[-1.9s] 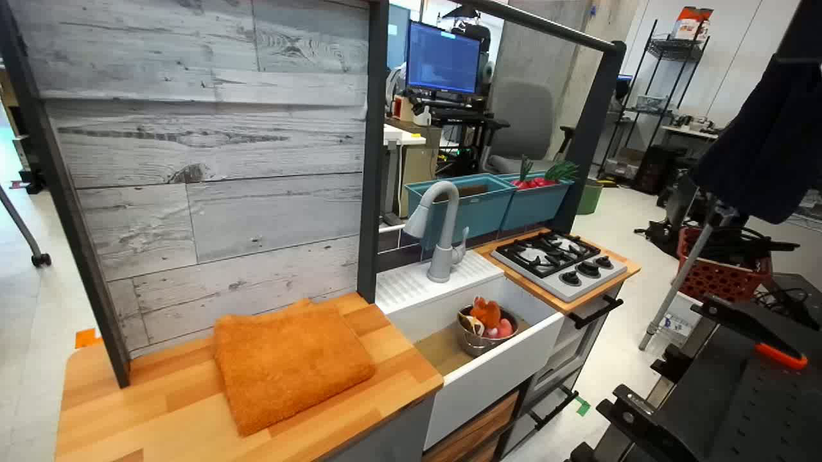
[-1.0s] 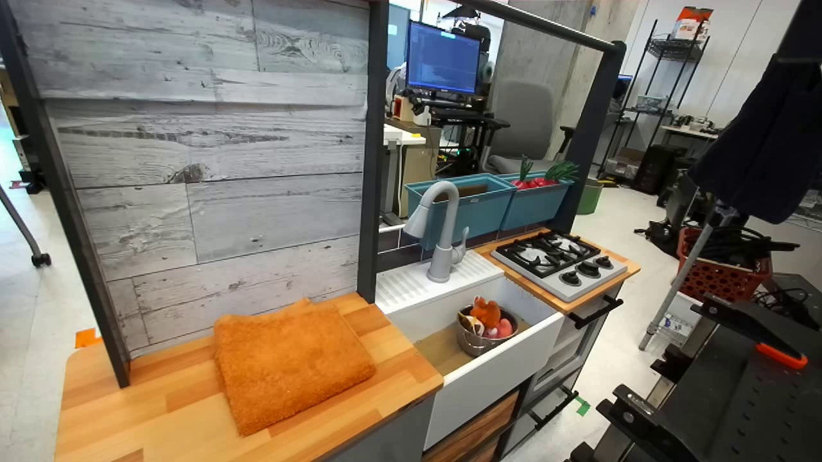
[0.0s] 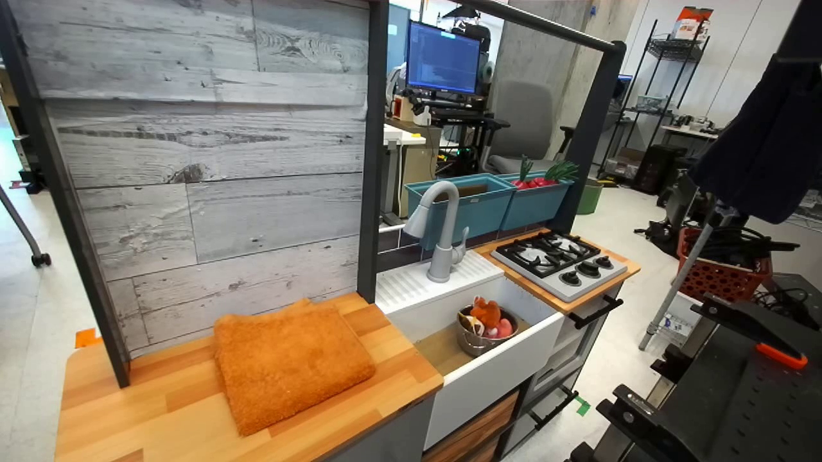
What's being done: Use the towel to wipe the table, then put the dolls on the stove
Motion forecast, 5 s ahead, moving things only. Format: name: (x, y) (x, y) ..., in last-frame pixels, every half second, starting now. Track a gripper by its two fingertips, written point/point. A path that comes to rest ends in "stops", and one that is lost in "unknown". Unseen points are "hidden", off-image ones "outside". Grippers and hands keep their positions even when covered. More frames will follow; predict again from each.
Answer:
gripper: (809, 54)/outside (809, 54)/outside (809, 54)/outside (811, 58)/outside (674, 42)/outside (543, 187)/(465, 195) (497, 230)/(424, 244) (424, 235)/(348, 234) (391, 300)/(324, 300) (389, 293)/(323, 300) (378, 302)/(311, 308)

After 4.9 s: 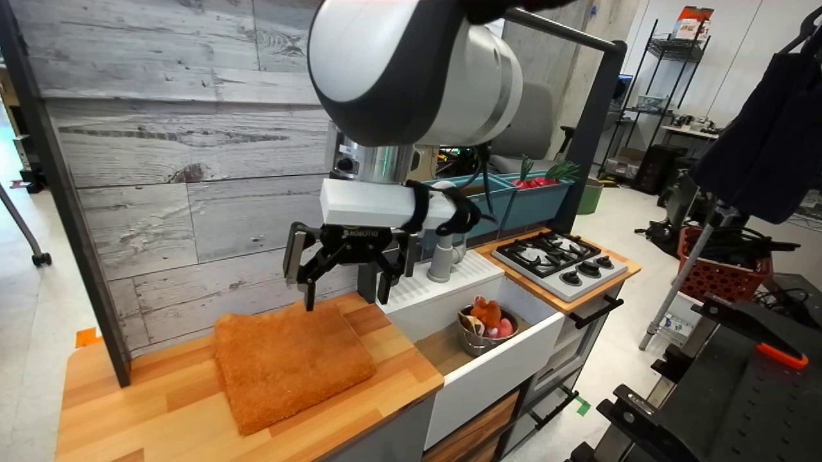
orange towel: (290, 362) (290, 362) (286, 361) (254, 390) hidden (283, 341) (285, 360) hidden (268, 436) (301, 418) (317, 401)
gripper: (380, 300)/(314, 306) (374, 325)/(307, 340) (343, 369)/(277, 391) (344, 399)/(275, 425) outside (278, 416)/(197, 443) (349, 380)/(287, 385) outside outside outside (372, 425)/(295, 427)

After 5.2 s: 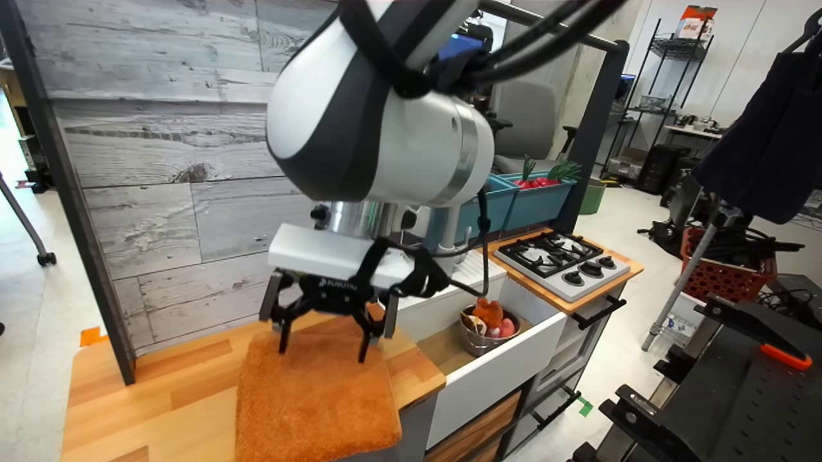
orange towel: (316, 397) (316, 397) (316, 397) (311, 395) (293, 413) (310, 383) (327, 353) hidden hidden (289, 404) (283, 398)
gripper: (357, 355)/(287, 347) (368, 306)/(304, 292) (372, 334)/(308, 327) (357, 371)/(292, 370) (341, 401)/(274, 403) (290, 395)/(222, 391) (371, 355)/(321, 343) (338, 389)/(278, 382) (264, 456)/outside (319, 380)/(251, 397) (331, 349)/(267, 360)

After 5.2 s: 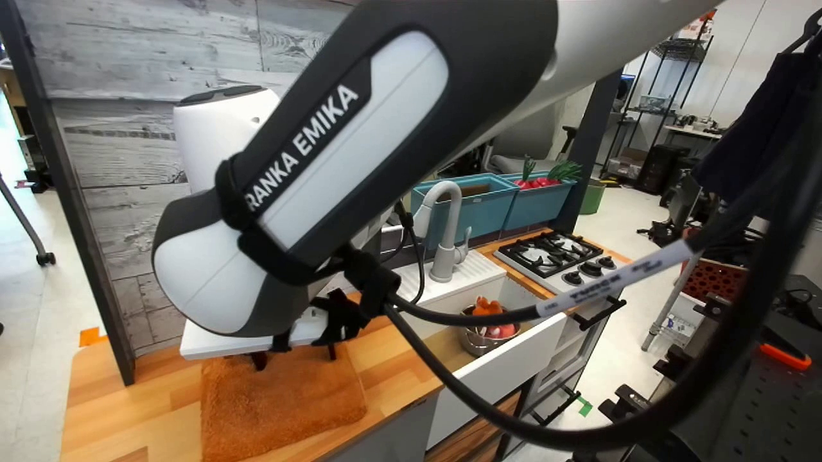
orange towel: (280, 394) (233, 424) (249, 413) (328, 364) (329, 374) (297, 403) (297, 403) (293, 408) (264, 433) (206, 443) (274, 401)
gripper: (331, 351)/(266, 362) (281, 411)/(204, 423) (281, 389)/(208, 393) (389, 340)/(338, 336) (372, 362)/(314, 366) (357, 342)/(290, 362) (366, 319)/(304, 340) (345, 376)/(275, 408) (323, 413)/(245, 454) (249, 428)/outside (335, 366)/(269, 387)

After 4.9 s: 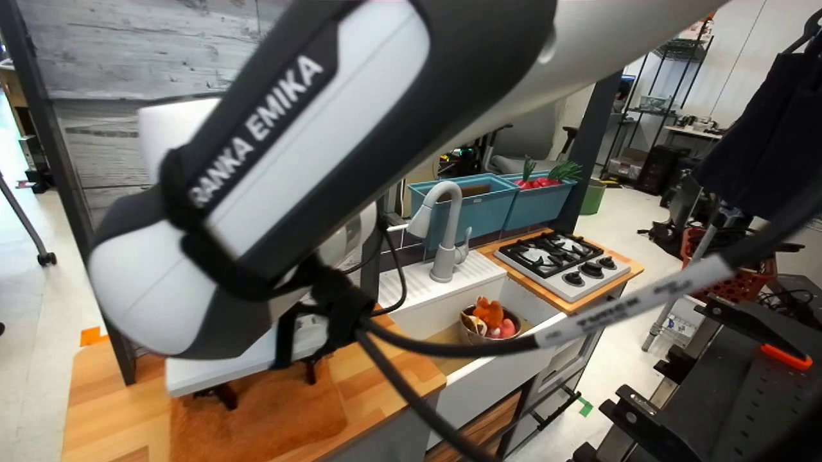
orange towel: (256, 413) (323, 366) (329, 359) (337, 344) stops
gripper: (306, 377)/(233, 405) (370, 355)/(311, 370) (371, 343)/(312, 354) (420, 315)/(367, 315) (431, 316)/(376, 316) (435, 295)/(380, 304) (461, 243)/(406, 254) (481, 244)/(428, 256) (528, 263)/(483, 274) (524, 280)/(483, 290) (514, 292)/(472, 300)

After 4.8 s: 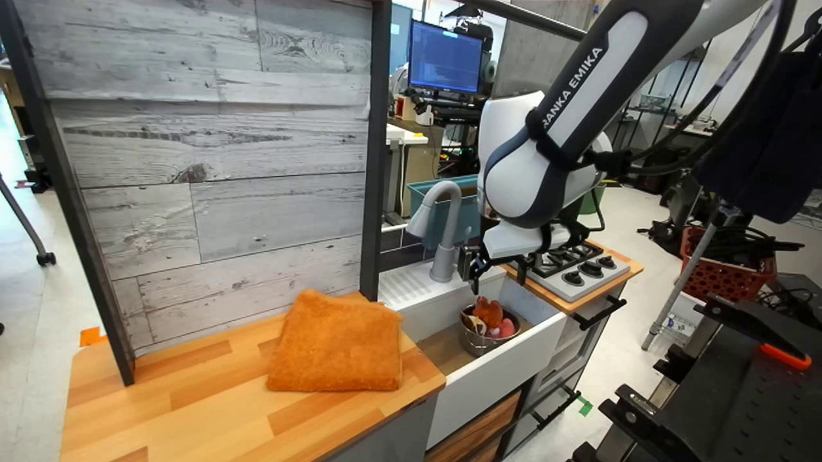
orange-brown plush doll: (487, 316) (487, 316) (493, 316) (499, 313) (516, 290) (551, 245) (566, 219) (554, 230) (542, 241) (534, 248) (534, 248)
gripper: (519, 282)/(477, 291) (513, 305)/(472, 313) (511, 312)/(480, 318) (498, 314)/(489, 316) (508, 289)/(502, 289) (556, 246)/(551, 245) (569, 221)/(565, 219) (565, 225)/(553, 216) (559, 236)/(526, 216) (584, 241)/(538, 225) (602, 254)/(554, 247)

